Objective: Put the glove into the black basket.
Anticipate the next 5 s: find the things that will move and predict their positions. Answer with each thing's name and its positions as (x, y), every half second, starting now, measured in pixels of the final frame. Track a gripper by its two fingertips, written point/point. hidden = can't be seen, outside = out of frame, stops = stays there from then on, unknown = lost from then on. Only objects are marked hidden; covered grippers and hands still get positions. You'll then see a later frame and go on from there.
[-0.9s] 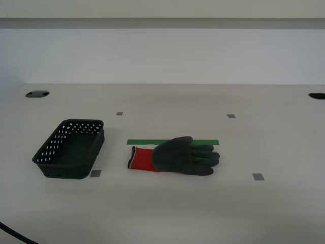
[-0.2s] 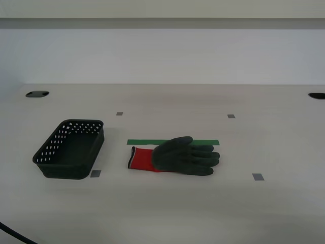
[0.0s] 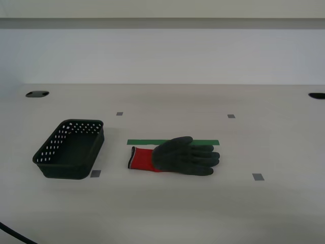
robot's left gripper: outside outside (68, 22)/(68, 22) (98, 77)/(98, 77) (112, 130)/(112, 130) (136, 130)/(136, 130) (133, 157)/(133, 157) (127, 155)/(141, 159) (131, 149)/(142, 152) (126, 169)/(138, 172) (139, 155)/(148, 157)

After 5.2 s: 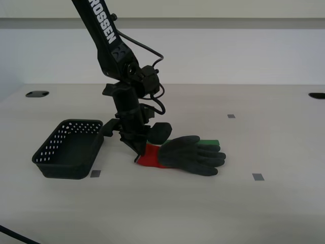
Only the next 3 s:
dark work glove with red cuff: (181, 156) (149, 126) (117, 97) (84, 67) (56, 104) (70, 134) (78, 139)
robot's left gripper: (143, 156)/(143, 156) (144, 137)/(144, 137) (124, 89)/(124, 89) (63, 29)/(63, 29) (36, 74)/(36, 74) (56, 135)/(57, 135) (58, 135)/(64, 135)

